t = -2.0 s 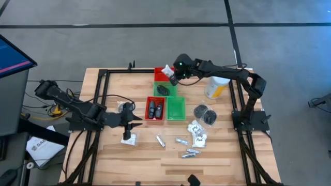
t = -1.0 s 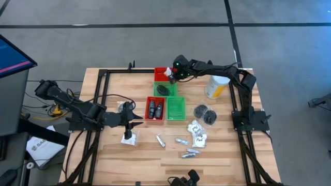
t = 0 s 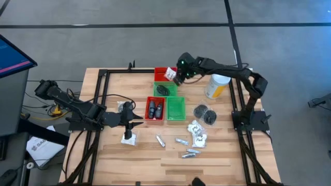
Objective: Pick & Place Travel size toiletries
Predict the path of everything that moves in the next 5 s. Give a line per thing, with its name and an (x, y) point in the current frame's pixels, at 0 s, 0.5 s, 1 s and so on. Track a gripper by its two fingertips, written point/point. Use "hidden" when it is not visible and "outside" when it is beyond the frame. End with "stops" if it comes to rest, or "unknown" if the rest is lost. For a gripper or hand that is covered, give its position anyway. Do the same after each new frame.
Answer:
clear bag of white tablets: (199, 139) (199, 139) (199, 139) (199, 139) (199, 139) (199, 139) (198, 140) (195, 140) (177, 124) (165, 115) (163, 114)
robot's left gripper: (143, 119)/(143, 122) (143, 119)/(144, 122) (143, 119)/(144, 122) (144, 119)/(144, 122) (144, 119)/(144, 122) (144, 119)/(144, 122) (144, 119)/(144, 122) (144, 119)/(144, 122) (146, 118)/(147, 122) (155, 109)/(157, 115) (165, 108)/(164, 116)
robot's right gripper: (177, 79)/(181, 76) (185, 107)/(188, 102) (198, 125)/(200, 120) (203, 131)/(206, 126) (202, 133)/(205, 129) (202, 134)/(203, 130) (201, 135)/(202, 133) (199, 135)/(199, 135) (182, 120)/(182, 120) (174, 114)/(174, 114) (172, 112)/(172, 112)

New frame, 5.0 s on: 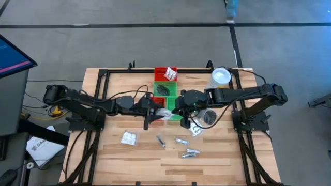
clear bag of white tablets: (163, 114) (164, 111) (162, 101) (160, 84) (161, 73) (161, 70) (162, 69) (162, 70) (161, 71) stops
robot's left gripper: (165, 108)/(164, 116) (165, 107)/(165, 108) (161, 100)/(161, 100) (157, 81)/(157, 81) (159, 71)/(159, 71) (162, 69)/(162, 69) (161, 68)/(162, 68) (160, 67)/(162, 68) (156, 67)/(158, 69) (153, 81)/(155, 83) (158, 96)/(159, 99)
robot's right gripper: (172, 112)/(172, 112) (171, 109)/(171, 109) (170, 103)/(171, 99) (170, 103)/(171, 97) (170, 104)/(171, 100) (171, 106)/(171, 101) (171, 107)/(171, 102) (171, 107)/(171, 102) (177, 112)/(178, 108) (188, 122)/(189, 118) (199, 122)/(201, 118)

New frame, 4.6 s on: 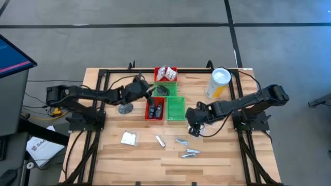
black disc in clear wrapper: (209, 117) hidden hidden hidden hidden hidden hidden hidden hidden hidden (176, 110)
robot's left gripper: (154, 85)/(156, 88) (158, 97)/(159, 100) stops
robot's right gripper: (189, 123)/(191, 119) (200, 122)/(202, 118) (201, 123)/(204, 118) (201, 121)/(205, 115) (201, 122)/(205, 115) (201, 122)/(205, 115) (201, 121)/(205, 114) (204, 119)/(205, 117) (202, 119)/(202, 119) (191, 114)/(191, 114) (175, 113)/(175, 113)

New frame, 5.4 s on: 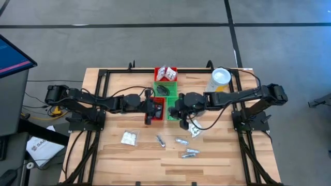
black disc in clear wrapper: (173, 112) (172, 113) (170, 112) (170, 112) (170, 106) (165, 92) (163, 91) (163, 91) (164, 91) stops
robot's left gripper: (163, 105)/(163, 109) (164, 107)/(164, 112) (168, 106)/(168, 114) (168, 111)/(168, 112) (166, 104)/(166, 104) (162, 93)/(162, 93) (161, 87)/(161, 87) (161, 86)/(161, 87) (162, 87)/(162, 89) (160, 88)/(162, 93) (162, 98)/(163, 102)
robot's right gripper: (170, 115)/(170, 115) (168, 117)/(168, 117) (167, 116)/(167, 116) (167, 116)/(167, 116) (169, 110)/(169, 104) (170, 101)/(171, 95) (169, 100)/(170, 95) (170, 102)/(171, 97) (170, 102)/(171, 97) (172, 103)/(173, 98) (184, 111)/(185, 106)

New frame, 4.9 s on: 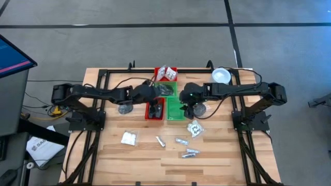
robot's left gripper: (161, 93)/(162, 98) (164, 105)/(164, 109) stops
robot's right gripper: (180, 109)/(181, 104) (193, 111)/(194, 108) (196, 106)/(199, 103) (201, 109)/(205, 107) (201, 113)/(205, 110) (207, 113)/(210, 110) (210, 116)/(213, 113) (208, 115)/(211, 112) (206, 113)/(209, 109) (201, 107)/(203, 104) (201, 107)/(204, 105)

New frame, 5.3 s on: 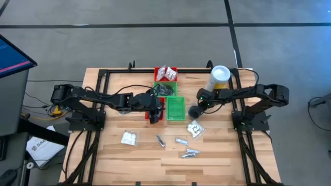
black disc in clear wrapper: (195, 112) (192, 115) (191, 115) (191, 115) (191, 115) (191, 114) (191, 113) (191, 112) (191, 111) (191, 111) (186, 108)
robot's right gripper: (202, 107)/(203, 106) (198, 109)/(198, 109) (198, 117)/(198, 116) (200, 124)/(201, 119) (199, 124)/(200, 118) (199, 123)/(200, 118) (197, 121)/(198, 117) (193, 121)/(194, 117) (192, 119)/(192, 119) (192, 114)/(192, 114) (191, 109)/(191, 109)

